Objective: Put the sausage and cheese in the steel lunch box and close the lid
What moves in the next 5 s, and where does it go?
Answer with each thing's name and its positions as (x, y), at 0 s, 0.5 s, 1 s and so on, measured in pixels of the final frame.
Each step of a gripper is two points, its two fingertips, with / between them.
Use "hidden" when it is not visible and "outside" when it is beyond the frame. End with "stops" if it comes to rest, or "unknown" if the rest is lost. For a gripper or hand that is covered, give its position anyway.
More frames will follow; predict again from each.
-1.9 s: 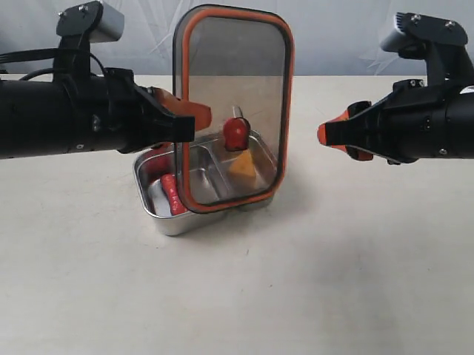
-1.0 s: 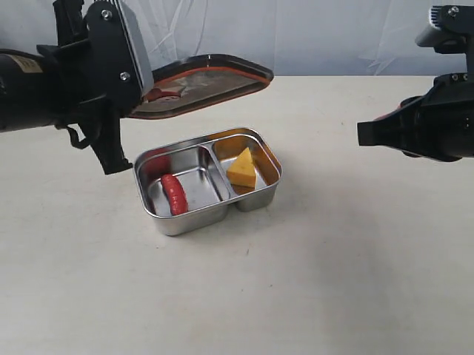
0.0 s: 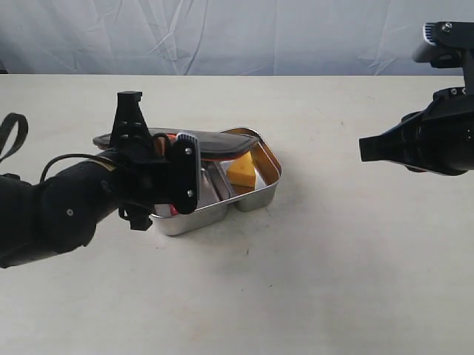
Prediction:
dark transparent lid with orange valve: (176, 145) (181, 152) (181, 164) (173, 172) stops
steel lunch box: (207, 180) (207, 180) (205, 180) (195, 180) stops
red sausage: (174, 195) (174, 195) (173, 197) (170, 204) stops
yellow cheese wedge: (242, 169) (242, 169) (239, 167) (226, 158) stops
robot's left gripper: (168, 142)/(168, 153) (171, 168)/(172, 179) (173, 186)/(176, 209) (175, 185)/(183, 219) (178, 171)/(190, 208) (84, 137)/(85, 137) (45, 111)/(46, 111) outside (58, 63)/(59, 64) (108, 79)/(108, 79) (62, 99)/(62, 99)
robot's right gripper: (378, 147)/(378, 146) (379, 148)/(379, 148) (379, 153)/(380, 153) (380, 156)/(380, 156) (380, 160)/(381, 160) (381, 161)/(381, 161) (381, 157)/(382, 157) (382, 154)/(382, 154) (385, 143)/(385, 143) (384, 137)/(385, 137) (384, 137)/(385, 137)

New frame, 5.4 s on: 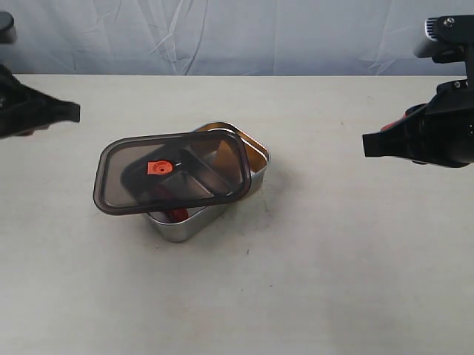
dark transparent lid with orange valve: (173, 172) (173, 172) (174, 172) (185, 170) (193, 168) stops
robot's left gripper: (49, 126)/(49, 126) (66, 177)/(67, 176) (81, 179)/(81, 179) (110, 199)/(110, 199) (120, 212)/(120, 212) (80, 159)/(80, 159) (103, 109)/(103, 109) (116, 125)/(116, 125) (125, 138)/(126, 138) (127, 146)/(127, 146) (128, 150)/(128, 150)
robot's right gripper: (384, 137)/(385, 137) (384, 137)/(385, 137) (384, 136)/(385, 136) (384, 136)/(385, 136) (384, 136)/(385, 136) (384, 136)/(385, 136) (384, 125)/(384, 125) (381, 109)/(382, 109) (366, 132)/(367, 132) (361, 146)/(361, 146) (361, 146)/(361, 146)

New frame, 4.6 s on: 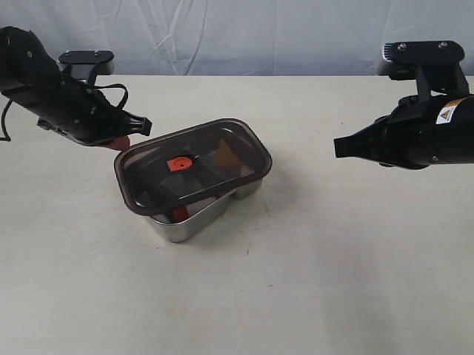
dark transparent lid with orange valve: (193, 166) (193, 168) (193, 168) (193, 168) (192, 165) (185, 158) (188, 168) (189, 170) (193, 175) stops
yellow cheese wedge: (226, 158) (226, 158) (226, 158) (226, 158) (225, 157) (221, 155) (220, 154) stops
robot's left gripper: (127, 147)/(128, 147) (128, 147)/(128, 147) (124, 120)/(124, 120) (124, 118)/(125, 118) (128, 121)/(128, 122) (128, 122)/(128, 122) (128, 128)/(128, 128) (130, 148)/(131, 148) (129, 149)/(130, 149) (127, 145)/(128, 145) (127, 143)/(128, 143)
robot's right gripper: (361, 146)/(361, 146) (361, 146)/(361, 146) (348, 170)/(348, 170) (277, 180)/(277, 180) (274, 179)/(274, 179) (258, 184)/(258, 184) (283, 169)/(283, 169) (284, 170)/(284, 170) (284, 175)/(284, 175) (284, 191)/(284, 191) (273, 175)/(273, 175)

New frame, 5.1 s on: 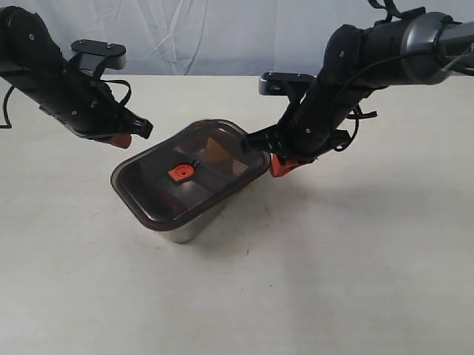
robot's left gripper: (127, 143)/(128, 143) (127, 143)/(127, 143) (100, 159)/(100, 159) (117, 170)/(117, 170) (100, 167)/(100, 167) (98, 166)/(99, 166) (99, 165)/(99, 165) (99, 165)/(100, 165) (99, 164)/(100, 164) (102, 161)/(102, 161) (113, 136)/(114, 136)
robot's right gripper: (271, 173)/(271, 173) (270, 157)/(270, 157) (283, 166)/(283, 166) (282, 164)/(282, 164) (280, 158)/(280, 158) (279, 170)/(279, 170) (273, 163)/(273, 163) (267, 151)/(267, 151) (264, 149)/(264, 149) (282, 118)/(282, 118) (254, 129)/(254, 129)

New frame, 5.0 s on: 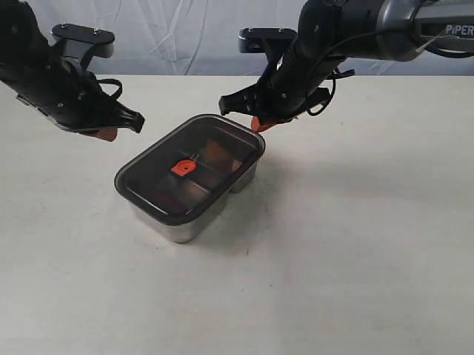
robot's left gripper: (113, 136)/(114, 136) (136, 157)/(137, 157) (140, 178)/(140, 178) (141, 176)/(142, 176) (147, 158)/(148, 158) (114, 112)/(114, 112) (39, 37)/(39, 37) (29, 31)/(29, 32) stops
robot's right gripper: (254, 129)/(254, 129) (245, 128)/(245, 128) (245, 148)/(245, 148) (244, 154)/(244, 154) (245, 130)/(245, 130) (294, 103)/(294, 103) (357, 141)/(357, 141) (454, 94)/(454, 94) outside outside outside

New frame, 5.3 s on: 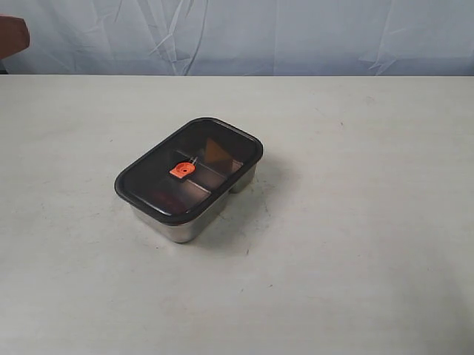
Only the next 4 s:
robot's left gripper: (29, 31)/(29, 32) (29, 31)/(29, 32) outside outside outside outside outside stops

